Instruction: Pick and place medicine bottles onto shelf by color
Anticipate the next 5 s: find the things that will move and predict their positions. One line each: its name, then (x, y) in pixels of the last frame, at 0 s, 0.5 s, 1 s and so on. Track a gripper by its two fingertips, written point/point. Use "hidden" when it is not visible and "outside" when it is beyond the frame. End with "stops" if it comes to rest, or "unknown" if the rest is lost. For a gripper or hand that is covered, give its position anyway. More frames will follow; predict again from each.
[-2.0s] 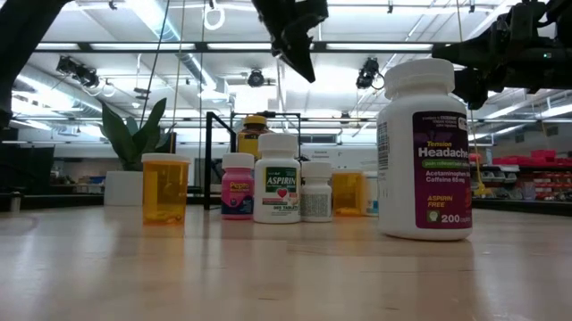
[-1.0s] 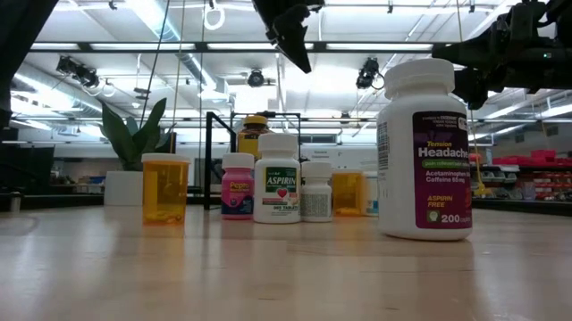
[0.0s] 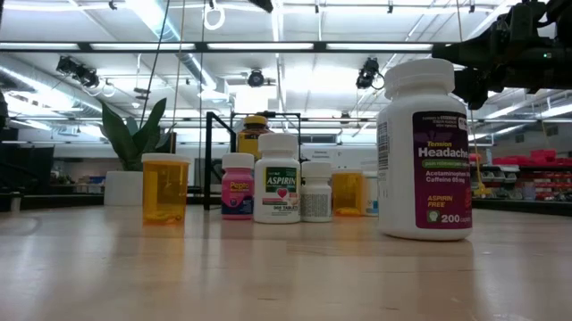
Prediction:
robot's left gripper: (273, 12)/(273, 12) (252, 28)/(252, 28) (232, 11)/(231, 11) (208, 29)/(208, 28) (207, 41)/(207, 40) (197, 45)/(197, 45) (199, 60)/(199, 60) (182, 82)/(182, 82) (178, 75)/(177, 75) (181, 80)/(181, 79) (182, 81)/(182, 80)
robot's right gripper: (430, 56)/(424, 77) (430, 56)/(424, 77) (430, 55)/(425, 76) (430, 55)/(425, 76) (430, 55)/(425, 76) (430, 55)/(425, 76) outside/(445, 22) (432, 17)/(424, 45) (406, 15)/(395, 44) (400, 40)/(388, 69) (397, 51)/(385, 77)

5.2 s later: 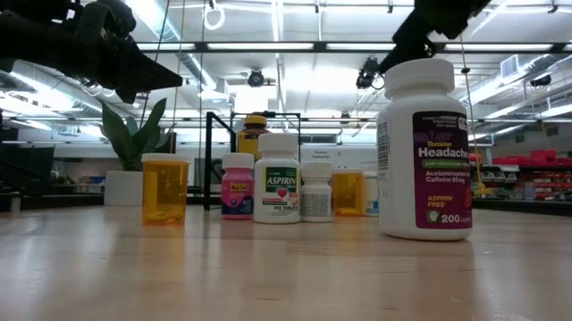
large white bottle with purple label: (424, 151) (424, 151) (424, 151) (424, 151) (425, 151) (425, 151) (416, 109) (407, 99) (402, 85) (388, 94) (377, 118)
robot's right gripper: (394, 43)/(379, 73) (379, 31)/(361, 63) (389, 23)/(362, 61) (428, 70)/(379, 102) (431, 84)/(391, 108) (433, 86)/(395, 109) (419, 50)/(392, 76) (410, 53)/(392, 75) (406, 35)/(391, 57) (383, 58)/(381, 71) (370, 93)/(374, 100)

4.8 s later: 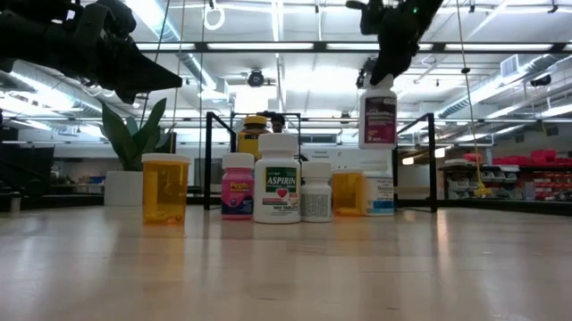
large white bottle with purple label: (378, 112) (376, 126) (363, 133) (364, 135) (374, 145) (380, 145) (382, 136) (370, 148) (374, 158) stops
robot's right gripper: (371, 84)/(373, 92) (367, 102)/(373, 107) (353, 109)/(360, 113) (354, 112)/(361, 116) (362, 124)/(370, 127) (366, 120)/(371, 127) (372, 109)/(377, 115) (359, 126)/(365, 129) (361, 137)/(368, 140) (362, 138)/(370, 141) (360, 126)/(368, 129)

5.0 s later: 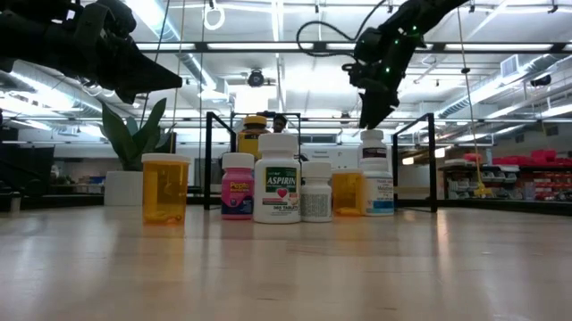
robot's right gripper: (360, 126)/(368, 129) (356, 100)/(365, 108) (350, 66)/(357, 79) (340, 60)/(345, 73) (336, 49)/(338, 64) (340, 40)/(341, 56) (353, 50)/(348, 68) (355, 60)/(348, 77) (361, 69)/(350, 87) (366, 104)/(354, 115) (379, 145)/(367, 149)

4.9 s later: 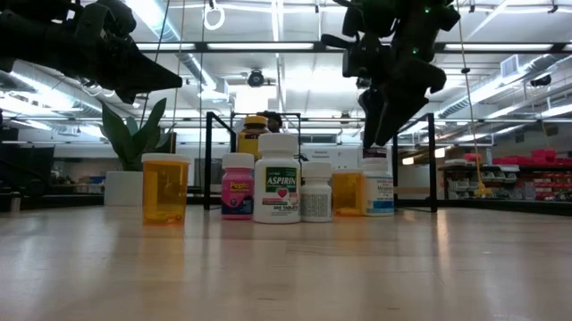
white bottle with blue label: (376, 187) (376, 187) (377, 187) (375, 178) (373, 169) (357, 152) (350, 153) (356, 164) stops
robot's right gripper: (379, 145)/(367, 148) (371, 154)/(360, 158) (379, 165)/(366, 169) (375, 168)/(366, 169) (373, 154)/(368, 155) (355, 133)/(354, 135) (346, 135)/(350, 138) (349, 148)/(356, 151) (347, 151)/(356, 154) (340, 131)/(350, 136) (321, 101)/(322, 112)

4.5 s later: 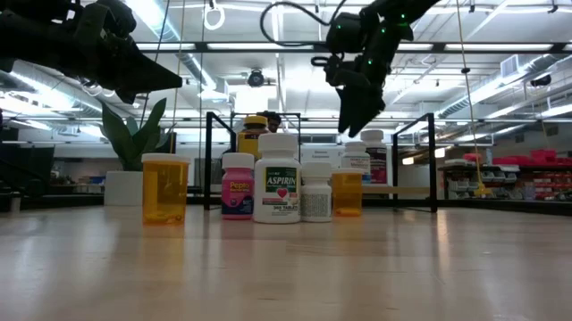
green bottle: hidden hidden hidden hidden hidden hidden hidden (314, 102) (324, 123) (330, 148) (335, 156)
robot's right gripper: (340, 131)/(350, 136) (321, 101)/(322, 112) (271, 106)/(274, 120) (265, 141)/(268, 148) (268, 159)/(270, 163) (274, 157)/(276, 160) (287, 104)/(290, 111) (308, 82)/(311, 90) (316, 102)/(321, 107) (321, 135)/(328, 136) (325, 140)/(332, 141)

